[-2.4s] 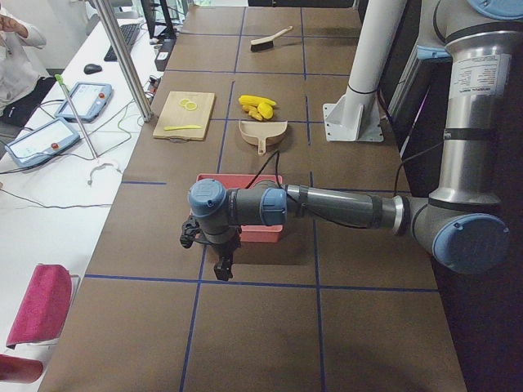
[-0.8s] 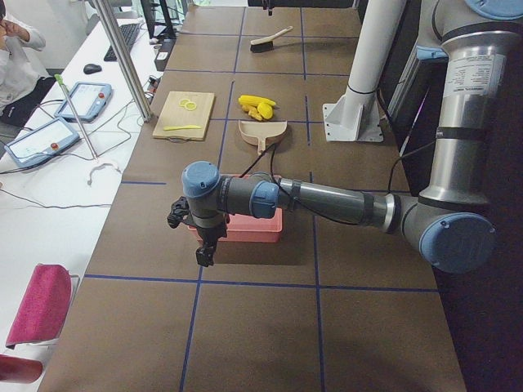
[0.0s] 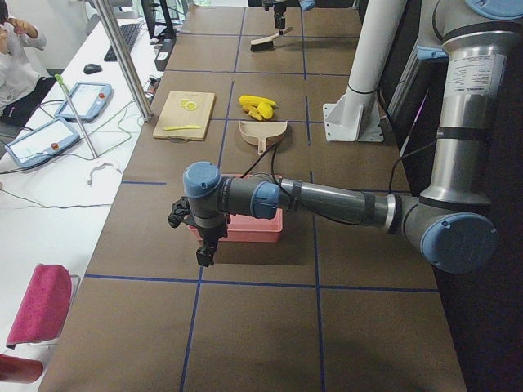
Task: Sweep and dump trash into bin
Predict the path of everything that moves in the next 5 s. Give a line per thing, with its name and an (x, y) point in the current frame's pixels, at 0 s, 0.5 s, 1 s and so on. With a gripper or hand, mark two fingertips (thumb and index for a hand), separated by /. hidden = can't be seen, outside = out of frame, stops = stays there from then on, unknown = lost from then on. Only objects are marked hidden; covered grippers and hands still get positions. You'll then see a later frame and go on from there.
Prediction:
beige hand brush with black bristles: (266, 42) (265, 40) (263, 37) (261, 35) (261, 45) (262, 53) (265, 61) (267, 69) stops
robot's left gripper: (211, 264)/(224, 238) (211, 264)/(224, 238) (212, 264)/(225, 238) (209, 259)/(223, 234) (201, 243)/(218, 220) (197, 206)/(219, 190) (214, 153)/(237, 145) (235, 129)/(256, 125) (248, 132)/(268, 129) (251, 138)/(271, 136) (251, 148)/(270, 147)
robot's right gripper: (280, 35)/(276, 29) (284, 38)/(280, 32) (281, 40)/(280, 38) (278, 37)/(277, 36) (277, 45)/(278, 43) (285, 63)/(285, 61) (285, 71)/(285, 69) stops

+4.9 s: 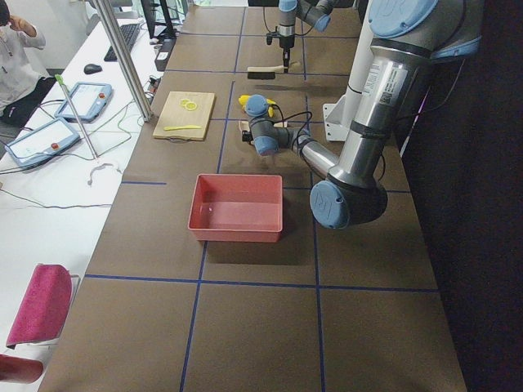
beige hand brush with black bristles: (267, 71) (267, 71) (267, 71) (267, 72) (267, 72) (267, 72) (267, 73) (267, 74) (268, 77) (268, 79) (268, 84)
beige dustpan: (263, 133) (263, 133) (261, 130) (257, 126) (254, 121) (250, 123) (246, 126) (247, 128) (252, 128) (257, 129) (259, 129)
hand on the right: (15, 20)/(10, 17) (12, 17)/(8, 14) (10, 17)/(6, 13) (7, 19)/(5, 14) (5, 20)/(3, 15) (4, 19)/(2, 13) (3, 17)/(2, 11) (5, 18)/(3, 13) (8, 20)/(5, 16) (12, 23)/(7, 20) (13, 24)/(8, 21)
robot's left gripper: (251, 146)/(270, 144) (252, 149)/(270, 148) (256, 148)/(268, 147) (255, 143)/(262, 143) (252, 140)/(259, 139) (249, 139)/(256, 138) (240, 141)/(247, 141) (254, 143)/(260, 144) (257, 143)/(264, 143) stops
robot's right gripper: (285, 73)/(285, 71) (285, 73)/(285, 71) (285, 73)/(285, 71) (285, 74)/(285, 72) (285, 74)/(285, 72) (285, 74)/(285, 72) (285, 74)/(285, 72) (286, 75)/(286, 73) (286, 76)/(286, 74) (285, 81)/(285, 78) (287, 87)/(287, 85)

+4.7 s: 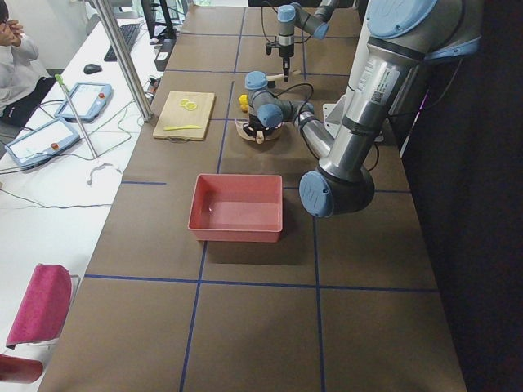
beige hand brush with black bristles: (268, 80) (269, 87) (270, 93) (269, 97) (268, 100) (269, 104) (270, 107) (270, 110) (270, 110) (271, 108) (272, 103)
yellow toy corn cob: (257, 101) (257, 101) (257, 101) (255, 105) (254, 109) (254, 112) (254, 115) (254, 118) stops
tan toy ginger root: (251, 111) (251, 111) (251, 111) (251, 114) (251, 118) (251, 120) (251, 123) (252, 125) (253, 126) (253, 127) hidden
robot's right gripper: (285, 84)/(285, 82) (288, 90)/(288, 88) (287, 95)/(287, 93) (284, 99)/(285, 97) (283, 104)/(284, 101) (284, 110)/(283, 108) (284, 116)/(284, 113) (285, 120)/(284, 118) (285, 121)/(285, 118) (286, 121)/(285, 118) (287, 116)/(287, 113)

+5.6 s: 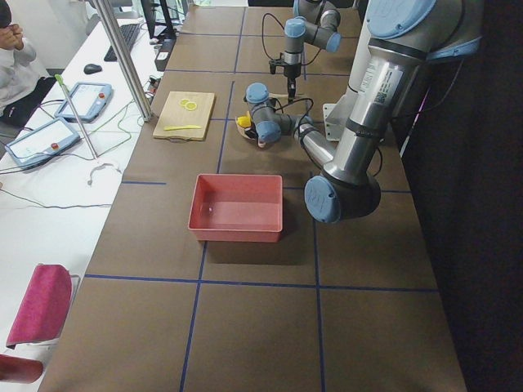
beige hand brush with black bristles: (274, 98) (269, 92) (264, 87) (260, 82) stops
beige dustpan: (260, 129) (251, 125) (243, 120) (232, 120) (212, 135) (199, 152) (189, 192) (187, 213) (191, 220) (195, 220) (198, 219)
yellow toy corn cob: (254, 122) (246, 120) (238, 118) (228, 119) (210, 134) (198, 148) (190, 186) (190, 206) (195, 213) (208, 214) (221, 214)
tan toy ginger root: hidden hidden hidden hidden (199, 128) (186, 142) (174, 179) (174, 198) (182, 205) (198, 202) (214, 199)
hand on the left: (8, 32)/(15, 29) (6, 33)/(11, 30) (3, 35)/(7, 32) (1, 37)/(4, 35) (3, 43)/(5, 42) (27, 55)/(33, 59) outside outside outside outside outside
hand on the right: (15, 28)/(10, 25) (12, 27)/(9, 23) (9, 26)/(9, 21) (7, 25)/(8, 19) (10, 24)/(12, 19) (31, 50)/(35, 56) (41, 77)/(43, 82) outside outside outside outside
robot's left gripper: (259, 141)/(265, 141) (257, 137)/(264, 136) (246, 132)/(253, 130) (232, 139)/(239, 137) (219, 155)/(226, 152) (205, 180)/(213, 177) (199, 219)/(208, 216) (201, 234)/(210, 230) (205, 240)/(214, 238) (201, 240)/(211, 240) (197, 238)/(207, 240)
robot's right gripper: (289, 105)/(288, 102) (284, 92)/(284, 89) (282, 88)/(282, 85) (279, 86)/(279, 83) stops

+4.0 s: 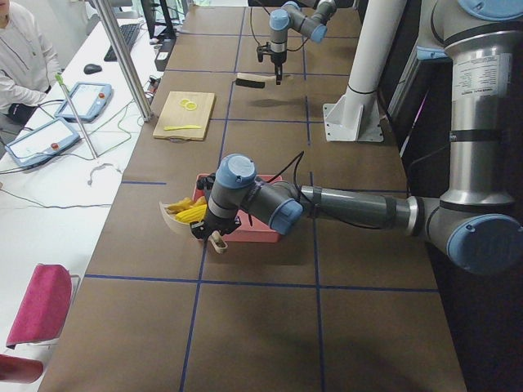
beige dustpan: (191, 220) (195, 220) (198, 219) (197, 213) (189, 203) (209, 166) (233, 131) (254, 132) (265, 133) stops
yellow toy corn cob: (195, 213) (209, 214) (222, 214) (228, 215) (226, 214) stops
tan toy ginger root: (182, 205) (199, 202) (216, 199) (223, 197) stops
hand on the right: outside outside outside (14, 16)/(13, 11) (22, 18)/(25, 12) (20, 20)/(24, 14) (17, 21)/(21, 16) stops
robot's left gripper: (205, 241)/(215, 239) (200, 240)/(211, 240) (196, 238)/(207, 240) (195, 229)/(205, 228) (195, 204)/(205, 201) (211, 161)/(219, 158) (240, 147)/(247, 145) (259, 145)/(266, 144) (262, 146)/(268, 146) (258, 144)/(267, 144) (248, 136)/(268, 136)

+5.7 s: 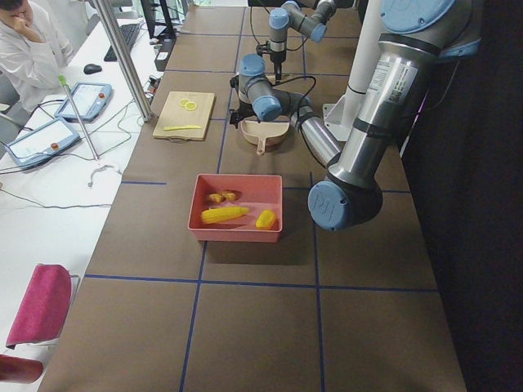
beige hand brush with black bristles: (256, 79) (256, 79) (255, 79) (255, 78) (253, 75) (254, 60) (255, 47) (261, 44) (267, 42) (268, 44) (269, 45)
robot's left gripper: (235, 129)/(256, 124) (217, 150)/(235, 139) (202, 203)/(215, 184) (224, 261)/(229, 235) (233, 280)/(239, 253) (242, 276)/(245, 248) (245, 280)/(247, 251) stops
robot's right gripper: (276, 84)/(276, 81) (276, 84)/(276, 81) (276, 84)/(276, 81) (276, 83)/(276, 80) (274, 82)/(274, 79) (269, 67)/(269, 64) (274, 50)/(273, 48) (283, 45)/(283, 43) (285, 44)/(285, 42) (284, 44)/(283, 41) (278, 35)/(278, 28)

